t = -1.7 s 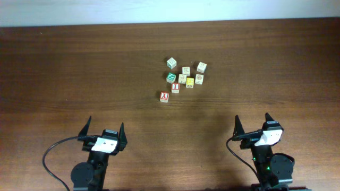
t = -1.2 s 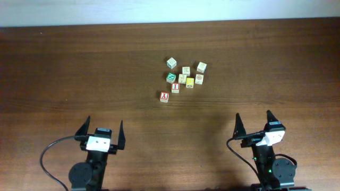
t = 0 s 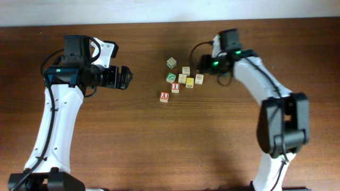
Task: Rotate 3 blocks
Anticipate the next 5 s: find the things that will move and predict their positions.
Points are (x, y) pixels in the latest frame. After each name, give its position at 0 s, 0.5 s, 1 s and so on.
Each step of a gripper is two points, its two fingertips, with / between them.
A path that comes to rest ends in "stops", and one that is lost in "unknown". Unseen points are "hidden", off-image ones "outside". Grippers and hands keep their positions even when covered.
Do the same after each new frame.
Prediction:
wooden block with round picture and red letter side: (199, 79) (200, 95) (201, 112) (201, 116) stops
pale wooden block: hidden hidden hidden hidden (202, 67) hidden hidden (192, 116) stops
yellow-topped wooden block: (190, 83) (190, 83) (190, 83) (190, 83) (190, 83) (190, 83) hidden (190, 83) (191, 83) (191, 90) (189, 101)
robot's right gripper: (197, 66)/(210, 67) (196, 75)/(203, 76) (199, 102)/(202, 102) (191, 90)/(204, 91) (195, 63)/(206, 65) (197, 74)/(202, 75) (189, 115)/(195, 115) (185, 93)/(195, 93) (186, 78)/(196, 78) (188, 84)/(192, 84) (179, 114)/(184, 114)

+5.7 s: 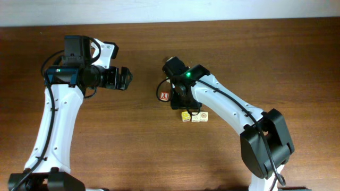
robot's left gripper: (107, 74)/(132, 77) (120, 79)/(124, 79) (118, 79)/(124, 79) (141, 81)/(146, 81) (143, 82)/(148, 83) (144, 82)/(147, 82) (153, 94)/(153, 94) (158, 96)/(158, 96) (174, 111)/(174, 111) (181, 113)/(181, 113) (182, 115)/(182, 115)
robot's right gripper: (177, 106)/(189, 106) (177, 112)/(178, 112) (185, 109)/(187, 110) (205, 105)/(205, 105) (203, 109)/(203, 109) (213, 105)/(213, 105) (215, 118)/(215, 118) (207, 117)/(208, 117) stops

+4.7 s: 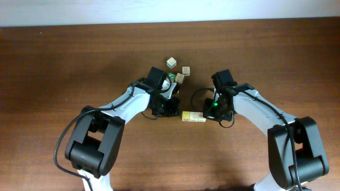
wooden block with round picture and red letter side: (202, 117) (203, 117) (200, 115) (197, 113) (193, 112) (189, 110) stops
robot's left gripper: (181, 114)/(181, 114) (183, 116)/(183, 116) (181, 115)/(181, 115) (179, 116)/(179, 116) (177, 116)/(177, 116) (183, 118)/(183, 118) (161, 105)/(161, 105) (142, 99)/(142, 99) (108, 73)/(135, 68) stops
robot's right gripper: (207, 116)/(207, 116) (207, 116)/(207, 116) (205, 114)/(205, 114) (201, 113)/(201, 113) (196, 109)/(196, 109) (188, 108)/(188, 108) (188, 108)/(188, 108) (189, 107)/(189, 107) (224, 122)/(253, 116) (253, 105)/(288, 101) (237, 116)/(266, 110)

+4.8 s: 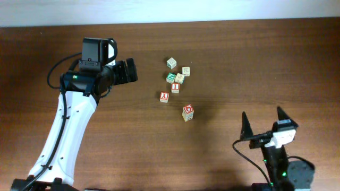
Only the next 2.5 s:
robot's left gripper: (108, 73)/(134, 68) (108, 73)/(134, 68) (103, 75)/(130, 71) (92, 112)/(121, 117) (89, 119)/(118, 122) (89, 119)/(118, 122)
robot's right gripper: (244, 114)/(275, 108) (236, 118)/(263, 112) stops

